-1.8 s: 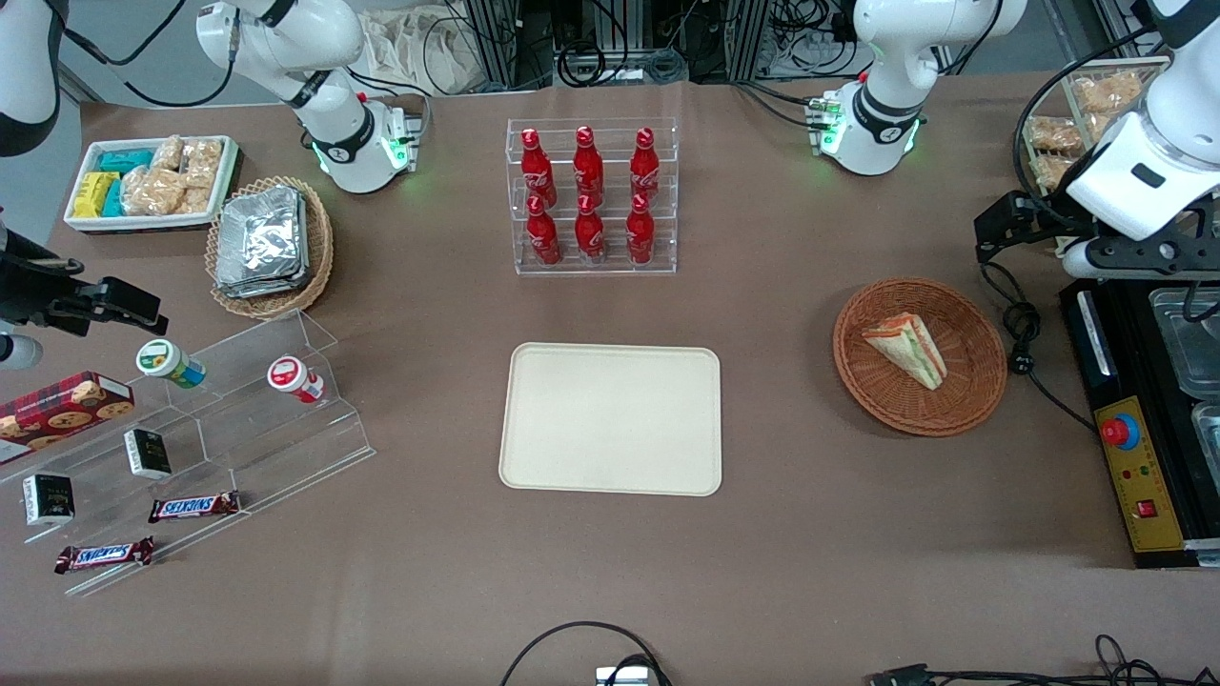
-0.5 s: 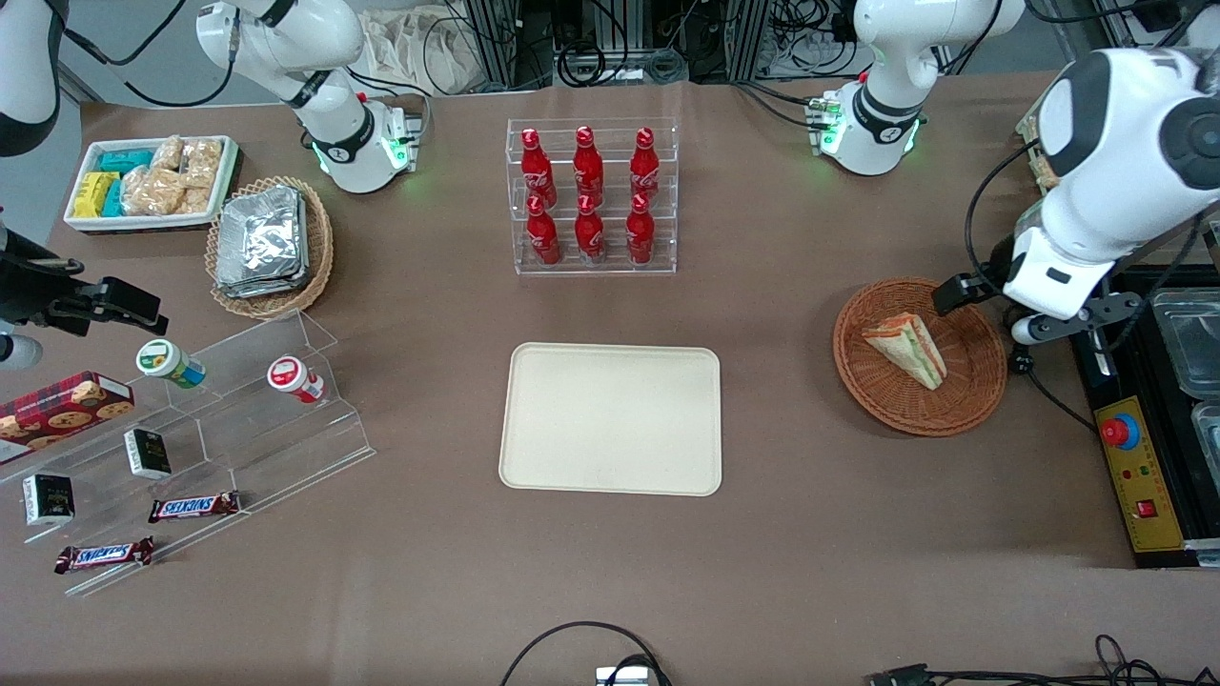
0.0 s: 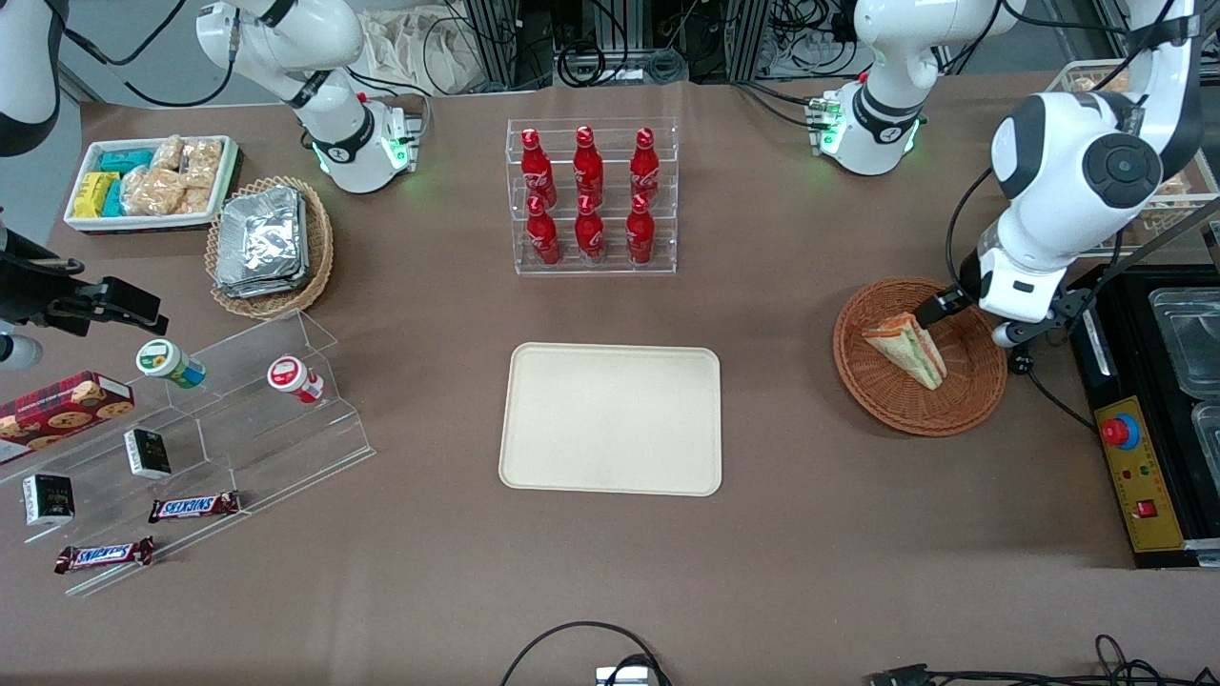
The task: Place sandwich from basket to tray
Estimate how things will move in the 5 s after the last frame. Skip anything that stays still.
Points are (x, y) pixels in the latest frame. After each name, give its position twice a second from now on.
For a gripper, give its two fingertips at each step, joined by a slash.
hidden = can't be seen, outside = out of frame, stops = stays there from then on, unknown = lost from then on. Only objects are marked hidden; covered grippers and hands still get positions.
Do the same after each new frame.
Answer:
triangular sandwich: (909, 349) (909, 349) (909, 349) (909, 349) (910, 349) (912, 350) (899, 351) (854, 354) (809, 356) (760, 359) (714, 371)
gripper: (923, 322)/(972, 298) (915, 337)/(956, 309) (904, 349)/(940, 319) (896, 347)/(930, 317) (887, 351)/(918, 323) (891, 348)/(907, 335) (903, 337)/(914, 332) (890, 342)/(903, 340) (835, 342)/(849, 342) (749, 329)/(762, 330) (704, 341)/(717, 342)

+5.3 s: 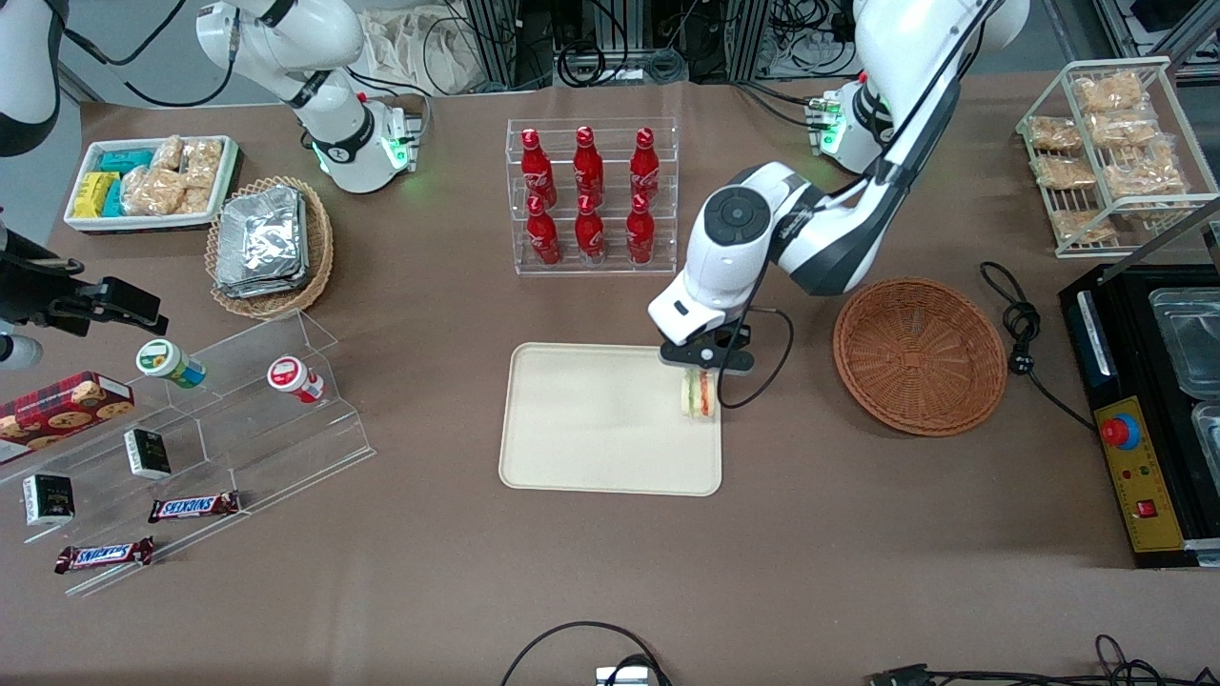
triangular sandwich: (698, 383) (685, 400) (680, 403) stops
gripper: (691, 353)/(705, 355) (678, 371)/(693, 373) (675, 383)/(689, 385) (669, 385)/(684, 387) (660, 385)/(691, 389) (649, 394)/(700, 397) (668, 417)/(724, 411) (717, 425)/(778, 411) (794, 428)/(859, 407) (880, 407)/(954, 393) (930, 369)/(1010, 362)

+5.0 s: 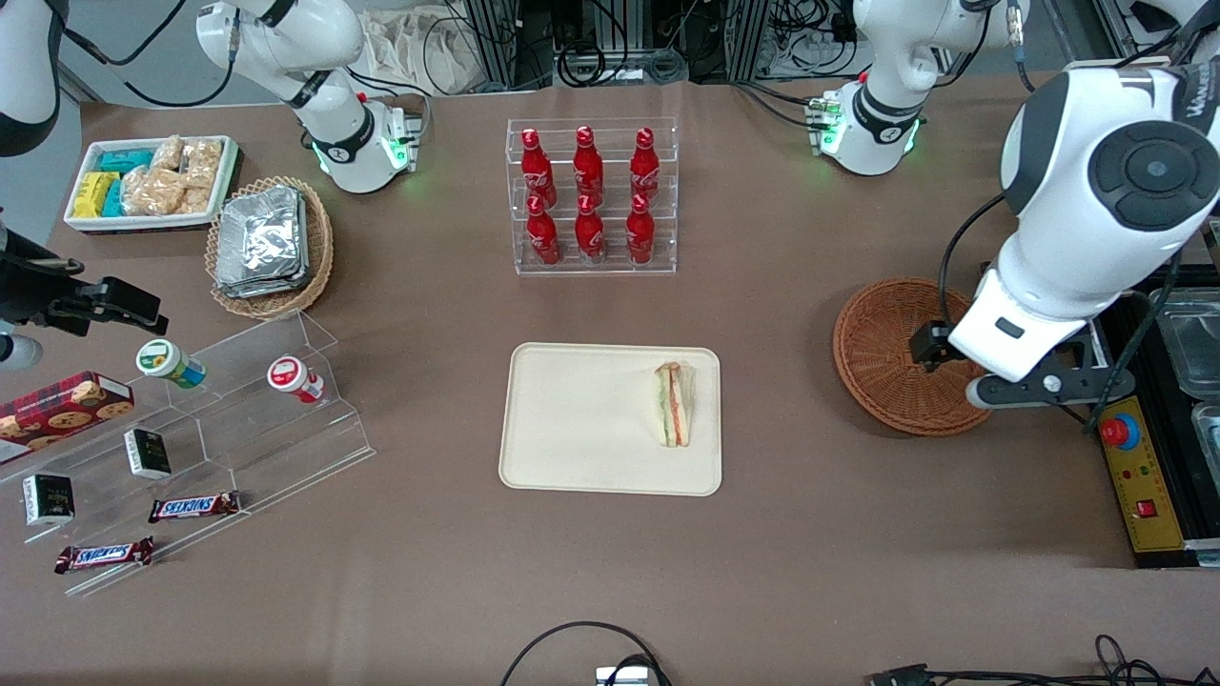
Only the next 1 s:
gripper: (932, 366)/(1012, 359) (996, 343)/(1078, 336) (1007, 288)/(1088, 285)

